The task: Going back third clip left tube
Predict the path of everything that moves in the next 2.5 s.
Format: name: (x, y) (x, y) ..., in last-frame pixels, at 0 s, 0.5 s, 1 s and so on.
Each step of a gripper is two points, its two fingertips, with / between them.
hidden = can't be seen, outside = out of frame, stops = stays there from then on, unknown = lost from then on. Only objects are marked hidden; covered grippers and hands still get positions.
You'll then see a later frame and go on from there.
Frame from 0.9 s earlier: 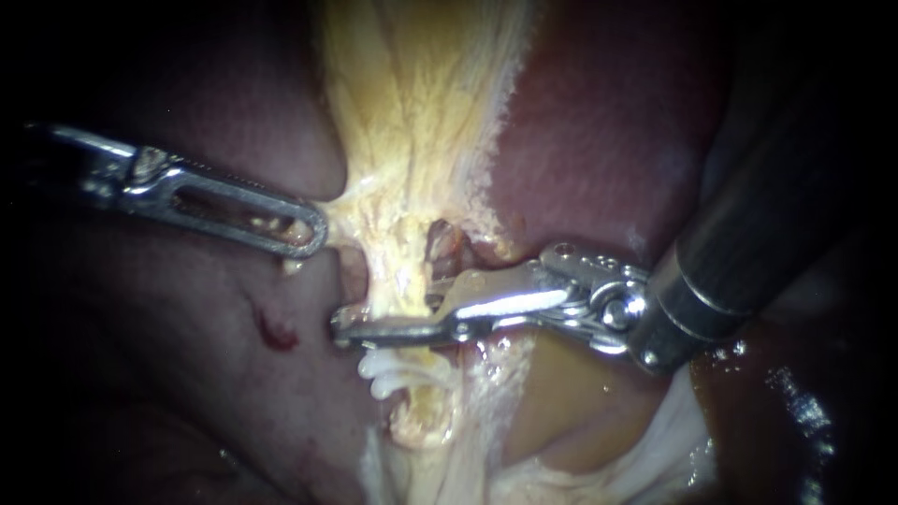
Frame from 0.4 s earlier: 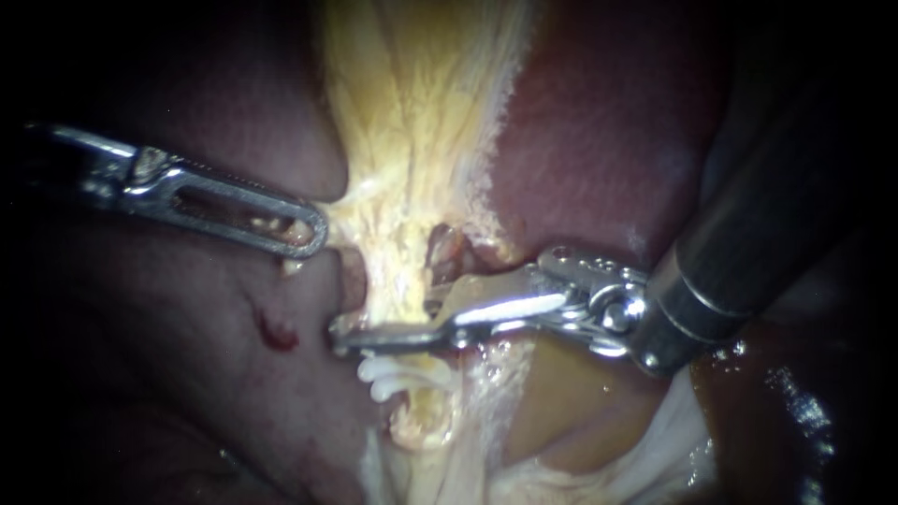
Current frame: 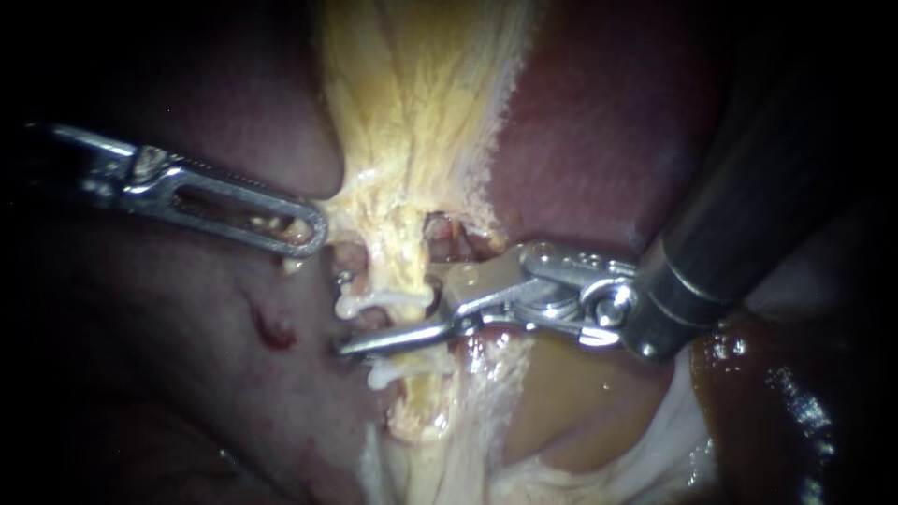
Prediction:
white surgical clip: (383, 303) (391, 289) (385, 298) (389, 302) (410, 298) (422, 296)
yellow gallbladder with duct: (417, 149) (417, 146) (417, 148) (420, 149) (430, 147) (436, 146)
left gripper: (324, 234)/(323, 224) (324, 234)/(323, 224) (325, 234)/(324, 224) (336, 236)/(335, 224) (387, 237)/(386, 226) (421, 237)/(420, 227)
right gripper: (338, 351)/(365, 275) (376, 330)/(391, 250) (490, 324)/(490, 238) (564, 322)/(553, 231) stops

